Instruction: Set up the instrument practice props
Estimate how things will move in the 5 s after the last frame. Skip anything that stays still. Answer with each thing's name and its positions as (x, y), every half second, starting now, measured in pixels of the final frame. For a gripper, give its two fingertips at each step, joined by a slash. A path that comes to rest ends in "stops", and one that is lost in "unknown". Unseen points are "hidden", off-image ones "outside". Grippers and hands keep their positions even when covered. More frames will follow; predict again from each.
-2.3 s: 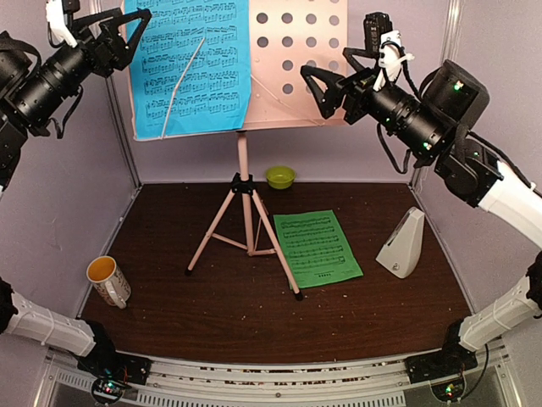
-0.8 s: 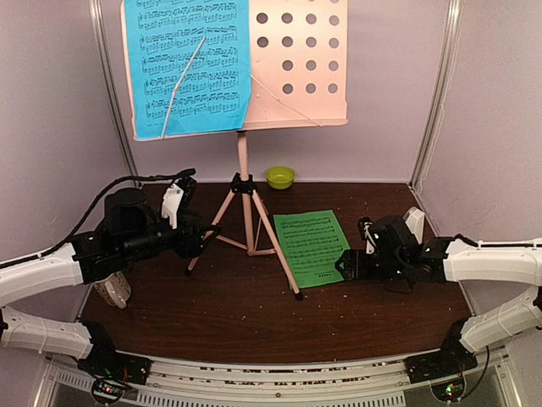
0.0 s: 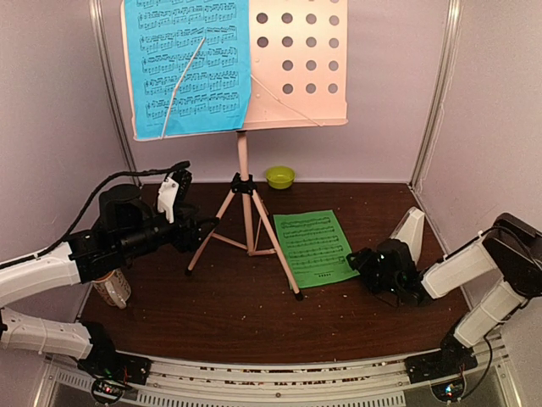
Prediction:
green sheet music: (314, 248) (312, 248) (351, 233) (377, 260) (371, 291) (346, 294) (339, 291) (330, 263) (316, 236) (305, 270) (297, 271)
robot's left gripper: (200, 207)/(217, 220) (200, 207)/(217, 220) (212, 199)/(225, 222) (257, 200)/(266, 236) (291, 223)/(291, 267) (323, 238)/(317, 276) (340, 258)/(337, 272) (321, 259)/(321, 259) (281, 222)/(281, 222) (274, 256)/(274, 256) (267, 254)/(267, 254)
robot's right gripper: (348, 258)/(360, 273) (350, 263)/(350, 264) (374, 220)/(374, 220) (390, 252)/(390, 251) (382, 282)/(382, 282) (385, 272)/(386, 272) (387, 258)/(387, 258) (393, 219)/(406, 185) (360, 107)/(391, 88) (285, 95)/(313, 72) (262, 106)/(285, 84)

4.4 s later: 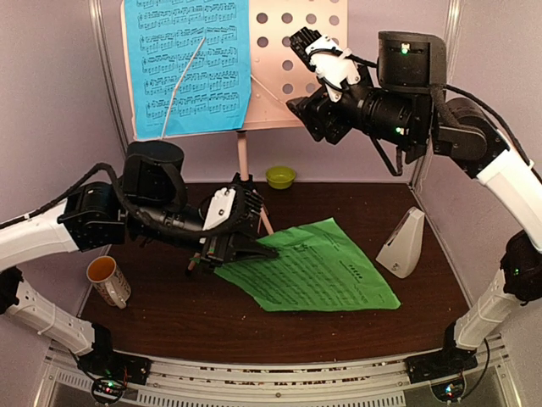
green sheet music: (307, 270) (299, 271) (295, 266) (293, 257) (291, 233) (287, 204) (273, 173) (238, 96) (223, 70) (219, 49) (256, 47)
thin pink page holder arm of the music stand: (285, 103) (285, 103) (285, 102) (286, 100) (295, 79) (300, 74) (305, 73) hidden hidden (316, 73) (315, 73)
robot's left gripper: (277, 254)/(277, 254) (267, 255)/(267, 255) (263, 251)/(263, 251) (259, 242)/(259, 242) (253, 221)/(253, 221) (249, 199)/(249, 199) (228, 168)/(228, 168) (184, 81)/(184, 81) (145, 34)/(145, 34) (177, 15)/(177, 15) (226, 22)/(226, 22)
robot's right gripper: (291, 104)/(319, 80) (264, 102)/(291, 79) (272, 93)/(288, 81) (279, 91)/(281, 90) (298, 80)/(299, 79) (295, 73)/(296, 72) (298, 75)/(299, 74) (300, 74)/(302, 73) (306, 74)/(307, 74) stops

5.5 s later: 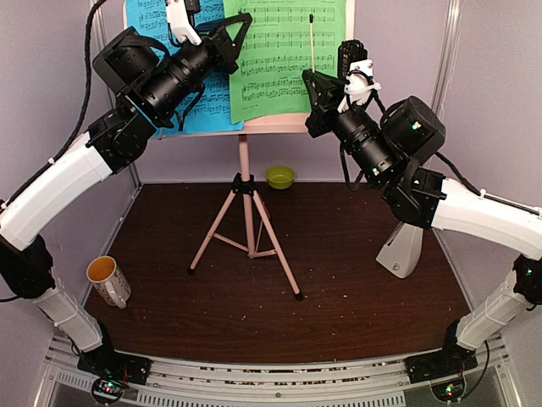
green sheet music: (288, 47) (291, 58) stops
white metronome: (403, 245) (403, 245) (403, 245) (403, 245) (403, 245) (403, 245) (403, 245) (403, 245) (403, 245) (397, 246) (378, 250)
robot's left gripper: (249, 18)/(249, 18) (255, 29)/(255, 29) (258, 30)/(258, 30) (246, 33)/(259, 35) (202, 48)/(224, 54) (188, 125)/(209, 139) (181, 166)/(204, 178) (176, 177)/(198, 188) (175, 183)/(197, 194) (177, 184)/(199, 195) (183, 188)/(206, 200)
robot's right gripper: (305, 73)/(306, 73) (305, 73)/(306, 73) (304, 70)/(315, 68) (308, 63)/(332, 60) (318, 79)/(357, 72) (385, 139)/(422, 143) (404, 187)/(439, 203) (401, 208)/(433, 224) (400, 219)/(426, 231) (401, 220)/(420, 229) (386, 229)/(406, 231)

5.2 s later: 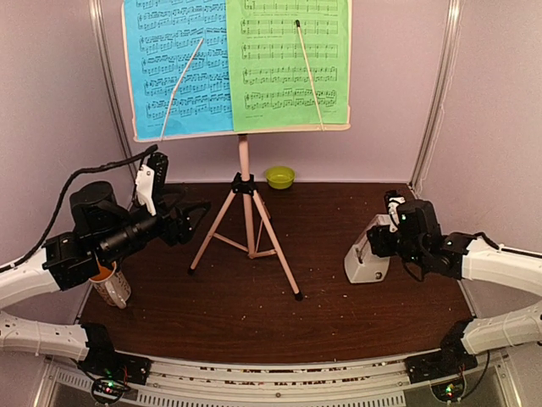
white metronome: (370, 252) (346, 270) (344, 272) (347, 273) (340, 289) (331, 305) (324, 312) (322, 295) (321, 294) (314, 296) (306, 300)
robot's left gripper: (187, 190)/(209, 204) (193, 192)/(215, 207) (197, 195)/(219, 210) (200, 198)/(222, 214) (223, 226)/(236, 251) (256, 287)/(254, 320) (260, 293)/(257, 335) (274, 289)/(275, 337) (284, 286)/(286, 333) (285, 289)/(286, 328) (284, 290)/(285, 325)
robot's right gripper: (368, 233)/(388, 231) (342, 259)/(358, 246) (338, 257)/(366, 241) (340, 258)/(358, 248) (346, 284)/(355, 263) (336, 323)/(332, 289) (334, 322)/(329, 282) (330, 305)/(330, 265) (329, 303)/(329, 262) (327, 300)/(328, 260) (326, 299)/(328, 259)

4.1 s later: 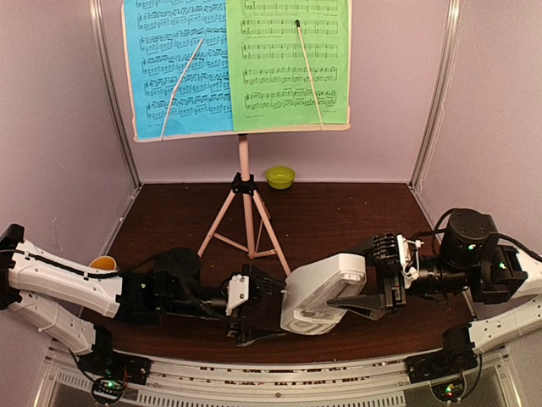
white metronome: (321, 293) (313, 297) (305, 300) (297, 303) (284, 304) (273, 308) (263, 306) (254, 306) (251, 305) (252, 305) (261, 312)
robot's left gripper: (285, 287)/(286, 332) (285, 290)/(286, 327) (283, 288)/(285, 326) (260, 266)/(266, 319) (277, 271)/(279, 323) (279, 276)/(280, 326) (273, 276)/(272, 325) (258, 278)/(257, 322) (256, 273)/(255, 315) (257, 271)/(256, 313) (268, 260)/(271, 305)
robot's right gripper: (328, 302)/(329, 261) (327, 300)/(328, 260) (326, 298)/(327, 258) (299, 308)/(302, 271) (276, 306)/(279, 270) (265, 312)/(265, 274) (260, 308)/(262, 269) (272, 272)/(279, 231) (268, 288)/(273, 245) (262, 284)/(263, 262) (258, 298)/(260, 277)

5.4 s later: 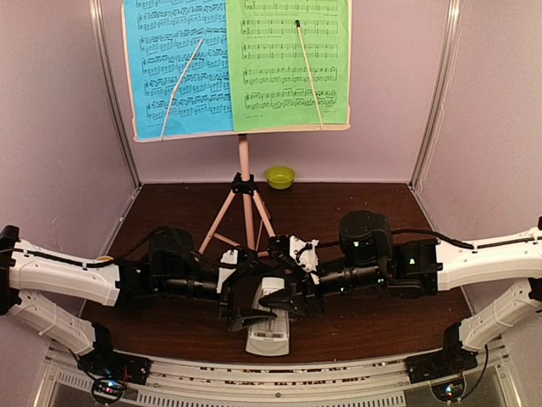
white metronome: (269, 319) (270, 315) (252, 319) (248, 310) (246, 302) (246, 302) (246, 300) (244, 298) (241, 296) (245, 298) (255, 302)
robot's left gripper: (274, 272)/(275, 316) (278, 284)/(277, 311) (258, 289)/(257, 316) (245, 267)/(242, 302) (245, 270)/(241, 304) (245, 270)/(241, 304) (245, 268)/(241, 302) (245, 266)/(241, 301) (240, 268)/(234, 304) (244, 272)/(237, 308) (259, 273)/(257, 304)
robot's right gripper: (260, 302)/(262, 281) (260, 299)/(262, 278) (280, 276)/(286, 242) (282, 292)/(290, 280) (273, 296)/(278, 288) (274, 300)/(279, 291) (270, 301)/(273, 296) (272, 296)/(272, 295) (269, 291)/(269, 291) (274, 294)/(274, 295) (278, 296)/(285, 304)

